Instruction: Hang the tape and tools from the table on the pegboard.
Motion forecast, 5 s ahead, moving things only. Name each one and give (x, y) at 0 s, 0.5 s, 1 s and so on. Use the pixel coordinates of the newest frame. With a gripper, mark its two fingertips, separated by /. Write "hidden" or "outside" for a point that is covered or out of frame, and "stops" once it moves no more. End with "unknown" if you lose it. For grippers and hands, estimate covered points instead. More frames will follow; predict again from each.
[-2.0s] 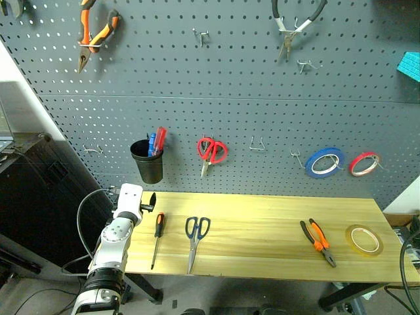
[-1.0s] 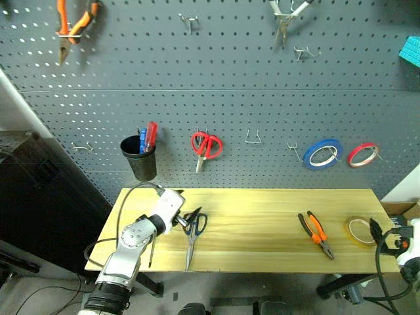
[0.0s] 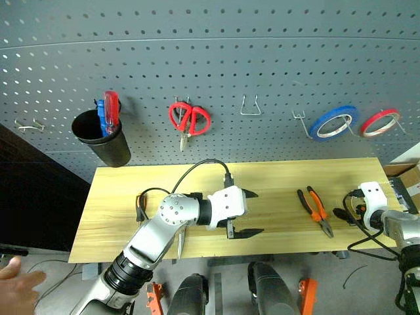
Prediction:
yellow tape roll: (362, 205) (366, 211) (368, 203) (332, 180) (312, 140) (303, 141) (301, 138) stops
orange and black pliers: (316, 211) (320, 215) (321, 216) hidden (318, 216) (320, 219) (317, 215) (317, 215) (316, 216) (307, 209) (273, 155)
left gripper: (259, 196)/(264, 230) (266, 212)/(266, 251) (263, 192)/(270, 229) (246, 169)/(261, 200) (240, 159)/(257, 188) (241, 159)/(257, 188) (243, 162)/(257, 190) (245, 165)/(259, 194) (246, 169)/(259, 198) (238, 174)/(252, 203) (206, 166)/(224, 190)
right gripper: (333, 211)/(356, 205) (341, 211)/(356, 209) (347, 210)/(356, 208) (308, 194)/(314, 190) (292, 156)/(298, 152) (282, 176)/(308, 160) (302, 201)/(317, 198) (306, 213)/(324, 209) (310, 216)/(322, 214) (304, 213)/(313, 211) (267, 166)/(277, 164)

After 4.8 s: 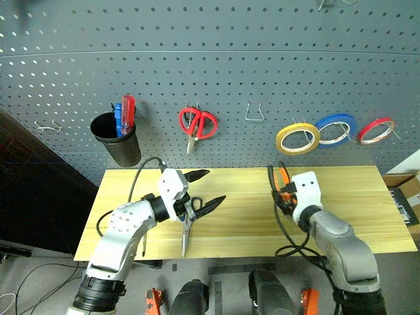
orange and black pliers: (284, 190) (255, 103) (253, 97) (252, 97) (263, 105) (262, 106) (262, 106) (262, 106) (260, 106) (262, 106) (265, 107)
blue-handled scissors: (188, 222) (188, 221) (188, 221) (188, 221) (188, 221) (189, 221) (191, 220) (193, 219) (191, 212) (195, 197) (203, 167)
left gripper: (210, 171)/(226, 196) (201, 159)/(220, 182) (205, 147)/(227, 168) (209, 137)/(232, 156) (207, 152)/(228, 169) (175, 222)/(198, 227) (179, 222)/(196, 226) (182, 221)/(194, 224) (184, 218)/(190, 220) (190, 202)/(194, 204) (199, 172)/(202, 175)
right gripper: (280, 197)/(288, 195) (248, 119)/(259, 117) (246, 113)/(257, 111) (245, 112)/(255, 110) (246, 135)/(269, 129) (226, 203)/(245, 181) (228, 209)/(245, 185) (230, 215)/(245, 189) (237, 207)/(255, 181) (242, 201)/(261, 174) (244, 196)/(263, 167)

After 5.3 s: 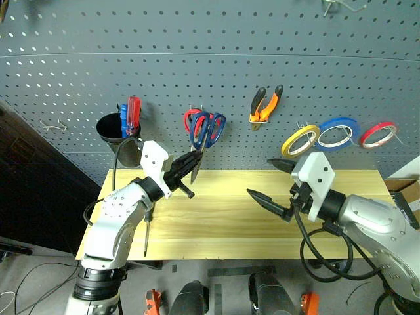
yellow tape roll: (301, 140) (301, 140) (303, 140) (300, 140) (301, 140) (299, 140) (298, 140) (308, 145) (311, 151) (308, 152) hidden
orange and black pliers: (265, 107) (265, 107) (266, 108) (264, 107) (266, 108) (263, 108) (262, 108) (275, 111) (276, 119) (274, 121) (269, 126)
blue-handled scissors: (204, 142) (199, 140) (203, 145) (199, 141) (202, 140) (201, 141) (199, 141) (210, 140) (215, 145) (215, 147) (213, 151)
black and orange screwdriver: (148, 221) (148, 221) (149, 221) (147, 221) (148, 221) (146, 222) (140, 224) (147, 194) (136, 81) (135, 98) hidden
left gripper: (199, 150)/(203, 153) (198, 150)/(201, 152) (200, 152)/(203, 154) (168, 168)/(189, 173) (135, 200)/(159, 199) (136, 214)/(154, 215) (140, 215)/(144, 216) (151, 186)/(156, 187) (134, 76)/(145, 79) (134, 93)/(140, 94) (156, 96)/(184, 107)
right gripper: (247, 189)/(266, 160) (242, 181)/(262, 151) (240, 177)/(261, 146) (237, 182)/(257, 154) (223, 193)/(244, 171) (204, 212)/(221, 184) (206, 214)/(220, 184) (217, 205)/(230, 169) (221, 194)/(232, 156) (217, 184)/(230, 146) (226, 177)/(243, 145)

